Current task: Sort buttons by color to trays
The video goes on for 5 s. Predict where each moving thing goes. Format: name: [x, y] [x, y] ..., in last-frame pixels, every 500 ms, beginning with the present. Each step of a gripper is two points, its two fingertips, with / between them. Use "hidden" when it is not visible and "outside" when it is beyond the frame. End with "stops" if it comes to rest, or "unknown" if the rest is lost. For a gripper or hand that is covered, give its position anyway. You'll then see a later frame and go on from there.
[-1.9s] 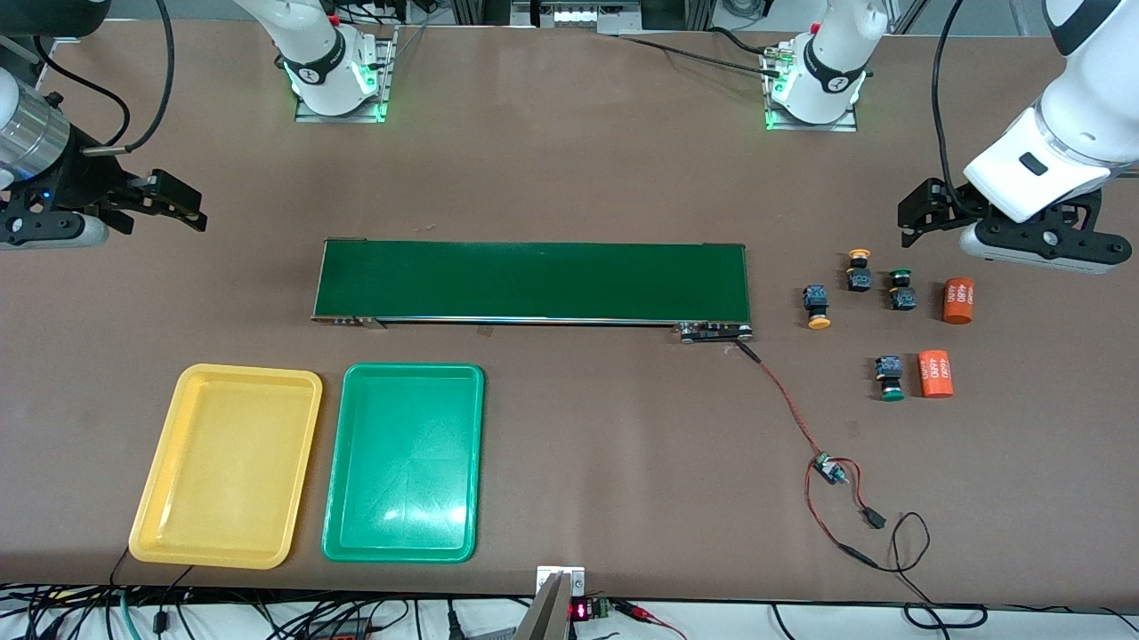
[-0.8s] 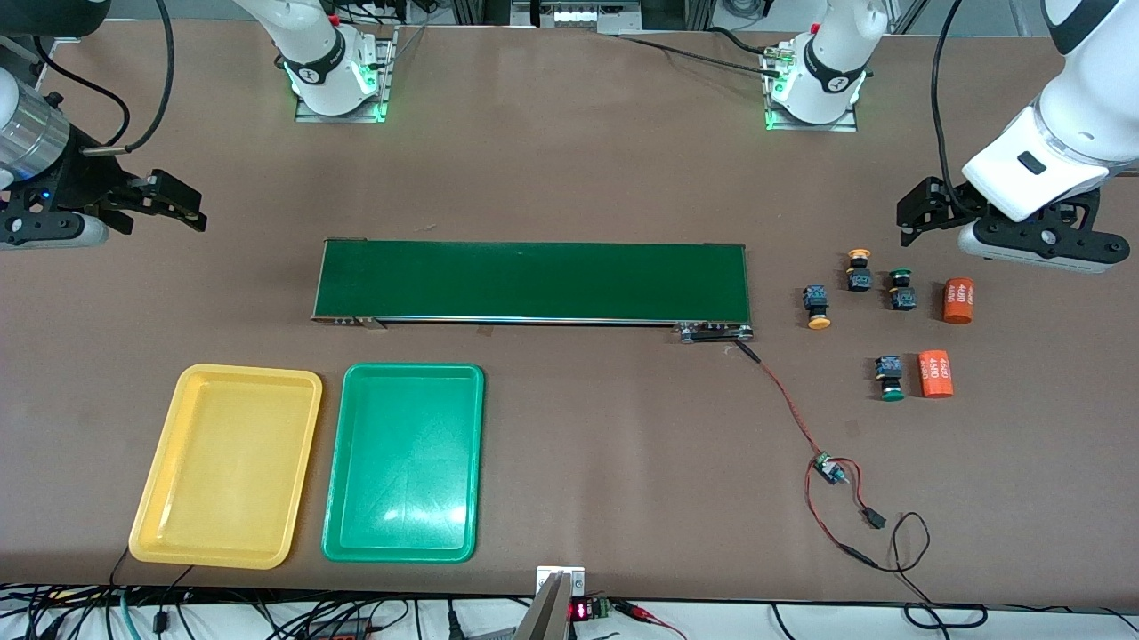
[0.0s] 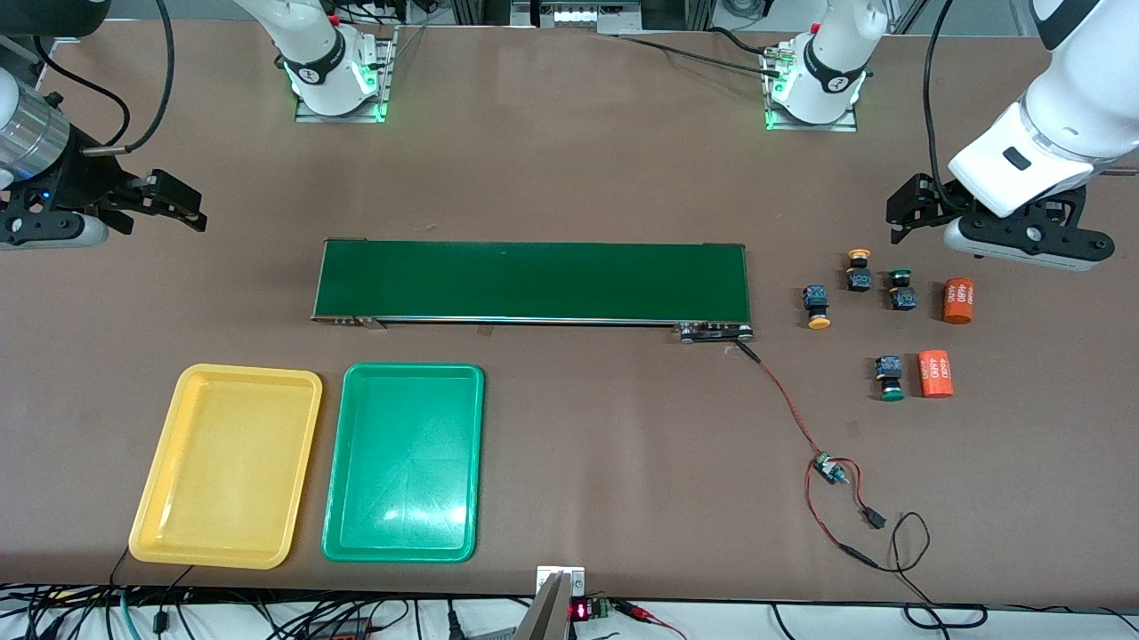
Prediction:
yellow push button: [817, 306] [817, 306] [817, 306] [817, 306] [817, 306] [817, 306] [817, 306] [817, 306] hidden hidden [672, 274]
robot's left gripper: [896, 238]/[972, 252] [898, 239]/[974, 252] [897, 244]/[971, 257] [885, 279]/[949, 287] [835, 295]/[889, 302] [800, 300]/[847, 304] [797, 303]/[825, 305] [801, 303]/[822, 305] [701, 259]/[724, 263] [675, 265]/[700, 269] [690, 281]/[742, 284]

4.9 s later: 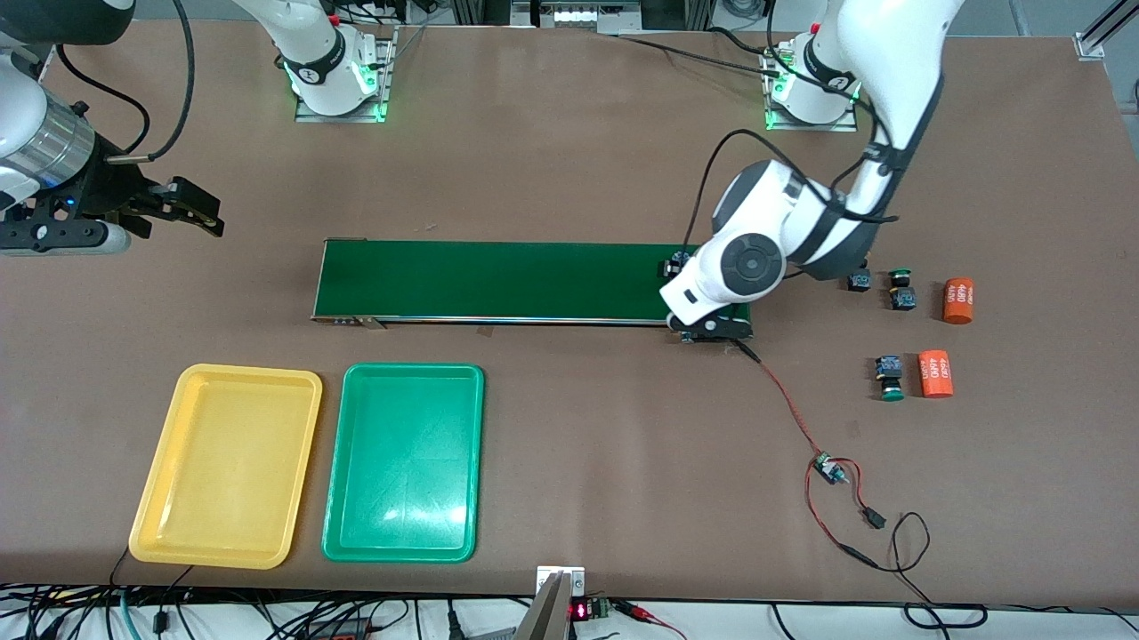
yellow push button: [675, 274] [666, 274] [654, 274] [643, 274] [632, 274] [620, 274] [609, 274] [597, 274] [586, 274] [575, 274] [565, 274]
orange cylinder: [934, 373] [934, 373] [934, 373] [932, 371] [929, 368] [886, 351] [821, 327] [770, 307] [720, 287] [689, 276] [679, 273]
robot's left gripper: [673, 273]/[721, 278] [797, 322]/[852, 316] [899, 359]/[956, 367] [917, 370]/[968, 381] [919, 371]/[945, 379] [880, 344]/[905, 357] [792, 308]/[804, 333] [724, 282]/[725, 308] [714, 271]/[713, 310] [779, 302]/[792, 352] [843, 332]/[879, 370]
robot's right gripper: [151, 233]/[217, 231] [153, 232]/[219, 231] [173, 234]/[239, 231] [184, 221]/[247, 219] [230, 214]/[288, 218] [320, 222]/[376, 228] [371, 233]/[425, 236] [372, 242]/[426, 245] [371, 244]/[425, 246] [381, 239]/[434, 245] [429, 239]/[480, 244]

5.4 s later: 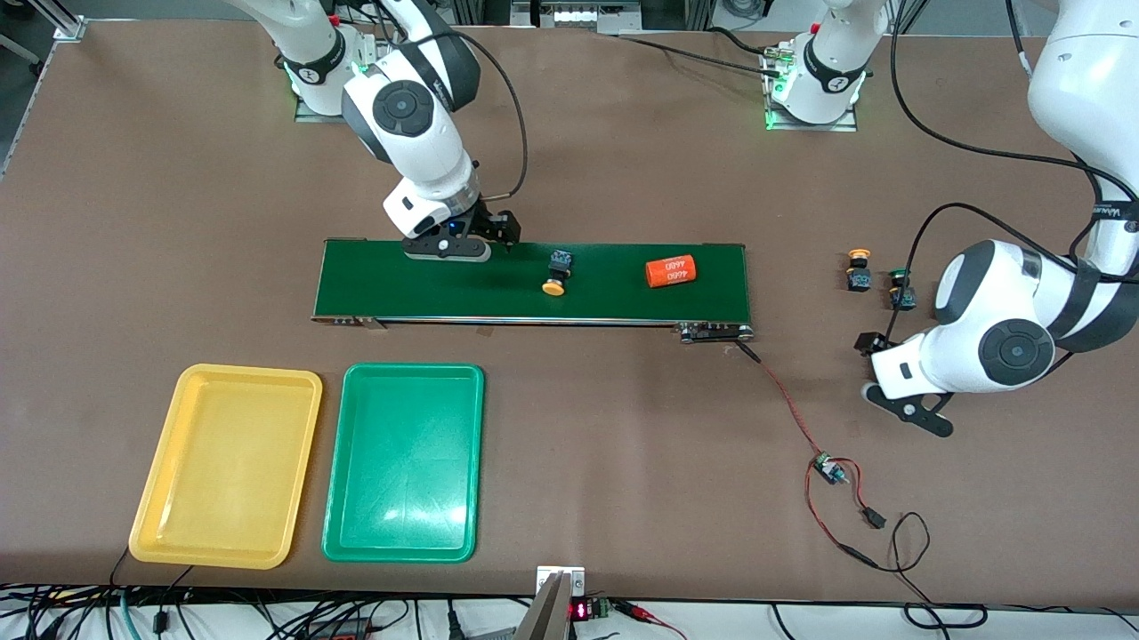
yellow push button: [557, 274] [546, 273] [535, 272] [525, 272] [516, 272] [507, 272] [498, 274] [437, 290] [337, 315] [238, 340] [198, 366]
orange cylinder: [671, 270] [662, 278] [652, 283] [641, 283] [630, 283] [620, 283] [609, 283] [598, 283] [587, 283] [576, 283] [565, 283]
green push button: hidden hidden [888, 377] [879, 373] [847, 351] [771, 305] [711, 282] [686, 278] [674, 278] [663, 279] [652, 279]
robot's left gripper: [868, 352]/[918, 376] [887, 365]/[936, 380] [863, 367]/[910, 380] [871, 368]/[891, 373] [839, 342]/[860, 349] [763, 294]/[782, 300] [688, 269]/[708, 273] [683, 270]/[720, 277] [772, 286]/[825, 290] [825, 281]/[877, 282] [827, 271]/[873, 275]
robot's right gripper: [457, 247]/[506, 250] [468, 253]/[515, 256] [454, 249]/[502, 256] [465, 259]/[513, 266] [474, 263]/[521, 271] [478, 269]/[522, 277] [487, 277]/[507, 281] [455, 293]/[477, 297] [314, 324]/[340, 323] [213, 341]/[240, 339] [166, 381]/[192, 377]

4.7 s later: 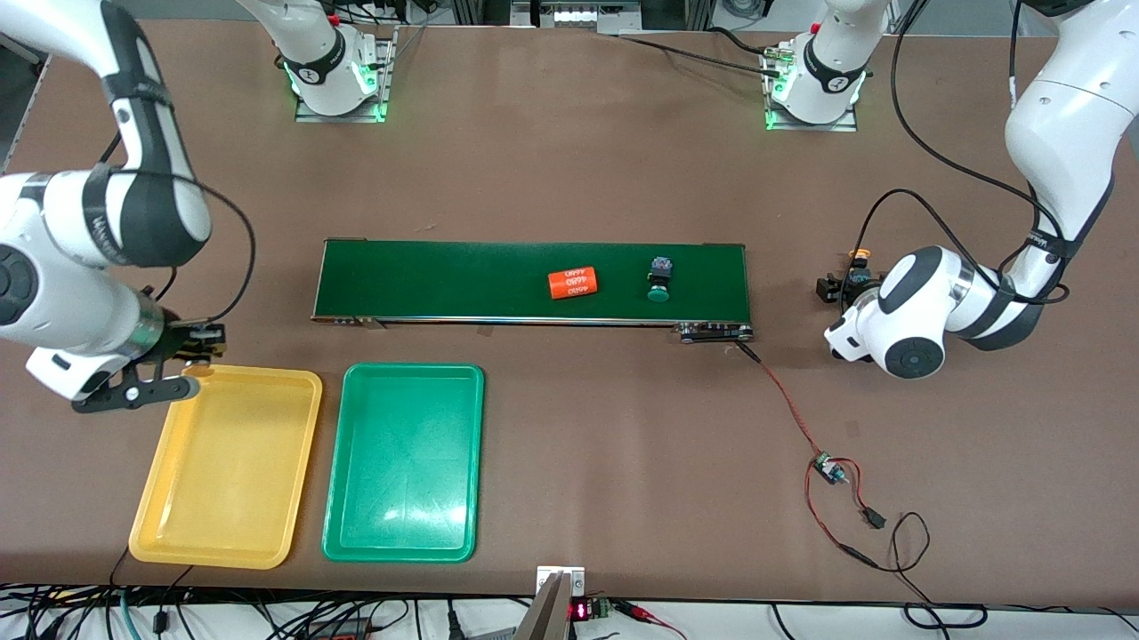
yellow push button: [198, 350] [198, 376] [198, 402] [203, 420] stops
orange cylinder: [571, 283] [561, 283] [550, 283] [539, 283] [528, 283] [517, 283] [506, 282] [496, 281] [485, 281] [474, 281] [464, 281]
green push button: [658, 279] [648, 279] [637, 279] [627, 279] [617, 279] [606, 279] [595, 278] [584, 277] [573, 277] [563, 277] [553, 277]
yellow push button: [858, 270] [859, 270] [861, 270] [861, 270] [857, 268] [845, 268] [784, 269] [713, 275] [699, 283] [689, 284] [678, 283]
robot's left gripper: [831, 277]/[879, 278] [831, 271]/[872, 275] [840, 271]/[874, 275] [833, 271]/[878, 277] [835, 269]/[873, 274] [842, 270]/[862, 273] [780, 277]/[801, 278] [697, 279]/[719, 280] [685, 293]/[726, 295] [747, 301]/[804, 295] [826, 321]/[886, 325]
robot's right gripper: [190, 355]/[217, 352] [162, 395]/[188, 390] [169, 421]/[193, 417] [187, 427]/[210, 422] [179, 429]/[219, 422] [179, 423]/[231, 414] [188, 382]/[241, 378] [207, 332]/[263, 335] [251, 298]/[306, 306] [342, 276]/[395, 289] [397, 258]/[448, 272]

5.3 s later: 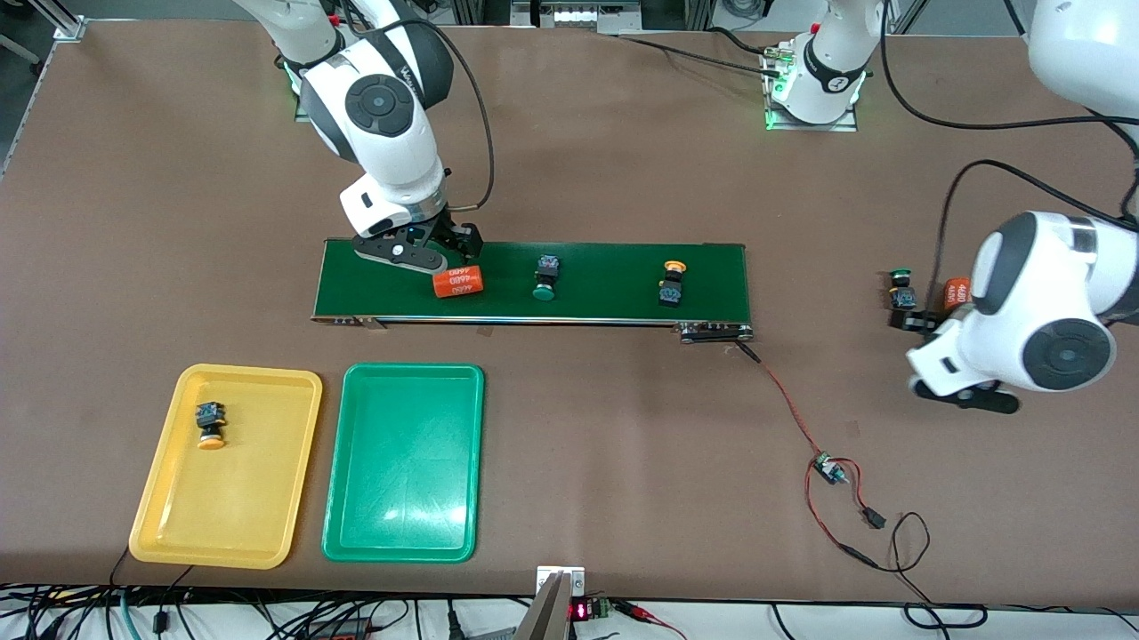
orange cylinder: [457, 281] [446, 281] [435, 281] [426, 281] [416, 281] [405, 281] [393, 281] [381, 281] [372, 281] hidden [352, 281]
green push button: [546, 277] [535, 277] [524, 277] [515, 277] [505, 277] [494, 277] [484, 277] [472, 279] [448, 294] [401, 328] [365, 369]
yellow push button: [671, 283] [661, 283] [651, 283] [641, 283] [631, 283] [620, 283] [608, 283] [596, 283] [586, 283] [573, 282] [562, 281]
orange cylinder: [957, 300] [957, 300] [957, 300] hidden hidden [831, 315] [740, 286] [714, 272] [693, 272] [681, 270] [669, 270]
robot's left gripper: [905, 318]/[966, 327] [959, 301]/[1009, 315] [928, 290]/[969, 304] [950, 298]/[973, 308] [933, 313]/[955, 329] [822, 301]/[834, 325] [730, 270]/[733, 295] [708, 258]/[712, 282] [697, 253]/[704, 290] [760, 271]/[783, 317] [857, 282]/[903, 316]
robot's right gripper: [411, 248]/[462, 261] [434, 251]/[486, 258] [450, 262]/[500, 267] [456, 267]/[506, 271] [461, 273]/[509, 276] [461, 276]/[509, 278] [457, 286]/[502, 288] [467, 295]/[483, 296] [441, 313]/[458, 315] [386, 348]/[406, 348] [351, 385]/[371, 381]

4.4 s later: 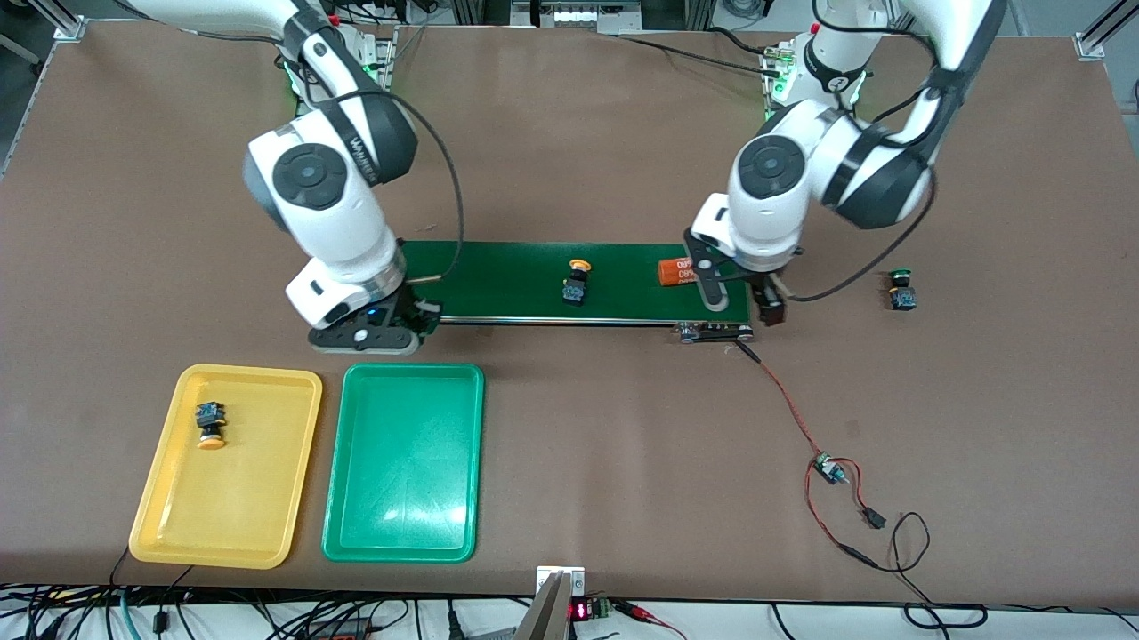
orange cylinder: hidden [352, 281] hidden hidden hidden hidden hidden hidden hidden hidden [269, 315]
green push button: [409, 320] [367, 363] [369, 391] [373, 408] [379, 436] stops
yellow push button: [575, 283] [565, 281] [553, 281] [541, 281] [529, 281] [517, 281] [505, 281] [495, 281] [484, 281] [472, 281] [461, 281]
orange cylinder: [683, 270] [672, 270] [661, 271] [649, 272] [638, 274] [626, 274] [614, 274] [603, 274] [592, 274] [581, 274] [569, 274]
green push button: [900, 290] [900, 290] [900, 290] [900, 290] [900, 290] [907, 291] [891, 277] [811, 256] [767, 259] [730, 266] [694, 274]
robot's left gripper: [745, 269]/[764, 316] [839, 283]/[883, 319] [889, 286]/[939, 300] [907, 296]/[956, 302] [881, 290]/[923, 296] [895, 293]/[915, 296] [875, 277]/[895, 280] [793, 256]/[812, 258] [728, 271]/[748, 275] [689, 271]/[711, 276] [739, 284]/[785, 292]
robot's right gripper: [400, 339]/[420, 340] [352, 380]/[373, 377] [364, 413]/[381, 406] [368, 435]/[385, 427] [358, 442]/[392, 426] [366, 424]/[407, 410] [355, 374]/[402, 371] [363, 334]/[409, 340] [363, 308]/[409, 314] [369, 284]/[413, 289] [376, 278]/[421, 285]

